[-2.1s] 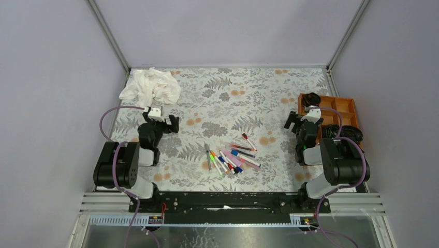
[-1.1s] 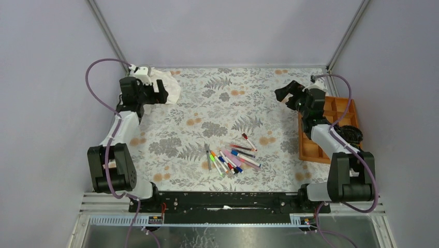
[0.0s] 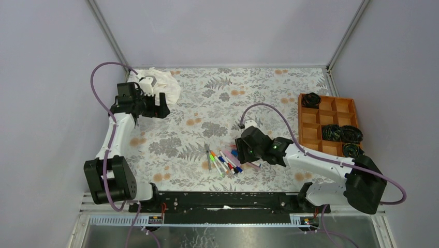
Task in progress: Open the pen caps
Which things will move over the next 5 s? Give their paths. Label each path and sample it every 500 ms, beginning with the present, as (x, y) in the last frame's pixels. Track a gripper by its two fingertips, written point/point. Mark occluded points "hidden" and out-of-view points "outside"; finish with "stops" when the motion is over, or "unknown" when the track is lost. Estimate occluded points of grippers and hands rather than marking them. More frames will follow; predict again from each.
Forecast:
white marker with blue tip: (247, 159) (247, 159) (247, 159) (247, 159) (247, 159) (244, 158) (226, 143) (208, 148) (206, 149) (210, 147) (211, 142)
blue pen cap: (235, 152) (235, 152) (233, 151) (234, 151) (234, 151) (236, 147) (218, 132) (196, 139) (192, 142) (193, 144) (194, 139)
robot's left gripper: (153, 109)/(169, 111) (157, 110)/(173, 113) (160, 112)/(176, 116) (161, 112)/(176, 116) (161, 112)/(176, 116) (167, 114)/(181, 120) (178, 120)/(188, 131) (191, 131)/(191, 147) (195, 141)/(194, 149) (194, 145)/(194, 146) (193, 144)/(193, 145)
robot's right gripper: (238, 157)/(247, 154) (243, 160)/(250, 158) (241, 154)/(247, 152) (242, 157)/(247, 155) (243, 159)/(249, 157) (242, 159)/(244, 158) (226, 146)/(228, 145) (208, 151)/(210, 150) (205, 150)/(206, 149) (203, 149)/(206, 148) (201, 149)/(202, 149)

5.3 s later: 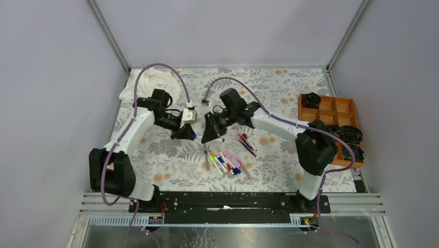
white marker with blue tip: (211, 139) (228, 137) (261, 126) (270, 129) (269, 133) (268, 137) stops
blue pen cap: (194, 136) (189, 133) (187, 131) hidden hidden (182, 129) stops
robot's left gripper: (194, 137)/(194, 138) (179, 128)/(179, 130) (186, 133)/(186, 134) (184, 128)/(184, 129) (182, 129)/(184, 131) (181, 121)/(189, 130) (164, 91)/(179, 101) (161, 98)/(177, 106) (166, 103)/(180, 111) (170, 106)/(183, 114) (170, 107)/(183, 114)
robot's right gripper: (204, 143)/(205, 142) (220, 151)/(222, 150) (253, 126)/(255, 127) (271, 128)/(273, 128) (269, 134)/(274, 135) (265, 129)/(275, 131) (221, 142)/(229, 140) (211, 165)/(214, 163) (217, 166)/(220, 164) stops

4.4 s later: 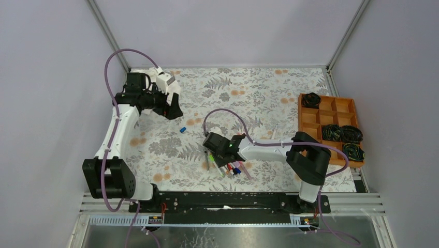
white marker with orange tip: (220, 162) (220, 162) (220, 162) (220, 162) (218, 151) (208, 159) (207, 157) (212, 154) (216, 155) hidden hidden
orange pen cap: hidden hidden hidden hidden (211, 141) (197, 150) (195, 151) (198, 151) (186, 135) (181, 132) hidden
robot's left gripper: (169, 106)/(182, 113) (170, 107)/(183, 114) (170, 108)/(183, 116) (173, 114)/(184, 124) (186, 131)/(191, 145) (196, 140)/(195, 155) (196, 153)/(195, 153) (198, 153)/(198, 153) (189, 140)/(189, 140) (180, 134)/(180, 134) (179, 137)/(179, 137)
robot's right gripper: (219, 162)/(222, 161) (218, 162)/(221, 160) (218, 166)/(221, 164) (217, 164)/(218, 163) (219, 150)/(219, 150) (207, 158)/(207, 158) (206, 156)/(206, 156) (201, 155)/(203, 154) (207, 154)/(207, 154) (231, 141)/(231, 141) (273, 127)/(273, 127)

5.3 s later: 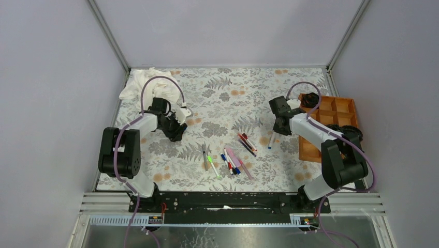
thick pink highlighter: (232, 158) (232, 158) (232, 158) (232, 158) (232, 158) (232, 158) (231, 156) (227, 149) (215, 146) (209, 151) (211, 154)
robot's left gripper: (177, 132)/(182, 139) (177, 109)/(186, 122) (166, 97)/(179, 108) (161, 99)/(175, 108) (164, 106)/(177, 115) (167, 109)/(180, 119) (169, 110)/(181, 120) (174, 115)/(184, 125) (191, 127)/(196, 141) (201, 141)/(201, 152) (202, 154)/(202, 155)
robot's right gripper: (282, 131)/(283, 132) (282, 135)/(284, 136) (278, 133)/(284, 134) (247, 126)/(256, 126) (228, 153)/(234, 151) (229, 155)/(233, 154) (229, 153)/(234, 152) (226, 149)/(228, 148) (211, 142)/(213, 142) (205, 150)/(206, 150) (204, 153)/(206, 151)

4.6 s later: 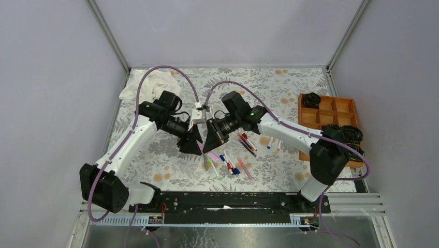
thick pink highlighter: (209, 153) (213, 154) (213, 153) (213, 154) (215, 147) (210, 121) (200, 110) (196, 107) (194, 106) hidden hidden
robot's left gripper: (203, 144)/(203, 154) (202, 153)/(202, 154) (203, 152)/(203, 153) (202, 152)/(202, 154) (201, 139)/(201, 154) (196, 117)/(198, 126) (203, 121)/(203, 128) (205, 121)/(204, 126) (205, 125)/(205, 127) (205, 137)/(206, 140) (198, 143)/(199, 147)
robot's right gripper: (204, 152)/(204, 151) (205, 155)/(207, 153) (207, 156)/(211, 153) (201, 153)/(204, 151) (205, 148)/(205, 148) (211, 112)/(211, 112) (196, 102)/(196, 102) (193, 102)/(193, 102) (194, 106)/(197, 105) (207, 98)/(215, 97) (214, 115)/(222, 116)

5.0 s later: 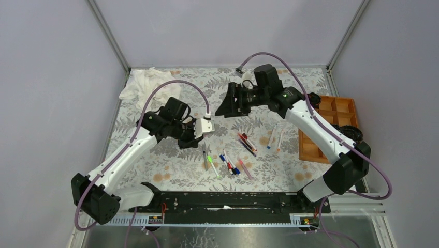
robot's left gripper: (198, 143)/(199, 146) (198, 143)/(198, 147) (198, 145)/(198, 149) (197, 146)/(197, 150) (200, 146)/(199, 154) (205, 134)/(206, 154) (204, 145)/(202, 158) (205, 149)/(205, 151) (205, 152)/(204, 155) stops
robot's right gripper: (216, 114)/(224, 115) (216, 123)/(224, 127) (208, 137)/(215, 140) (208, 145)/(210, 146) (210, 149)/(212, 150) (215, 148)/(217, 150) (217, 150)/(217, 151) (214, 146)/(216, 150) (213, 152)/(216, 152) (210, 156)/(212, 155) (210, 156)/(212, 155)

